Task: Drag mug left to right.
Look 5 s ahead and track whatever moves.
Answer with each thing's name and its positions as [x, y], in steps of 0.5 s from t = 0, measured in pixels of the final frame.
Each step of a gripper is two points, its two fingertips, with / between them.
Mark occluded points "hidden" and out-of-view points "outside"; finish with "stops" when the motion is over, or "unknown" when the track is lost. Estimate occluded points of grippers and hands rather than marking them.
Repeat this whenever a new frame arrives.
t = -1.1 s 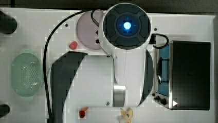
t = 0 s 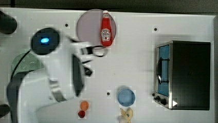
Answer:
green mug: hidden [57, 74] hidden hidden hidden hidden hidden [82, 76] [90, 75] [100, 74] [108, 73]
gripper: [84, 73]/[67, 65] [67, 84]/[52, 81] [71, 78]/[57, 77] [76, 80]/[66, 80] [71, 79]/[66, 78] [76, 75]/[71, 74] [88, 76]/[84, 75] [96, 75]/[92, 75] [103, 74]/[99, 74] [114, 74]/[109, 74] [124, 74]/[119, 74]

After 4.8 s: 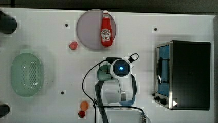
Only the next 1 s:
green mug: [106, 73] [112, 73] [116, 73]
gripper: [120, 73]/[115, 73] [128, 74]/[123, 74] [135, 75]/[126, 74]

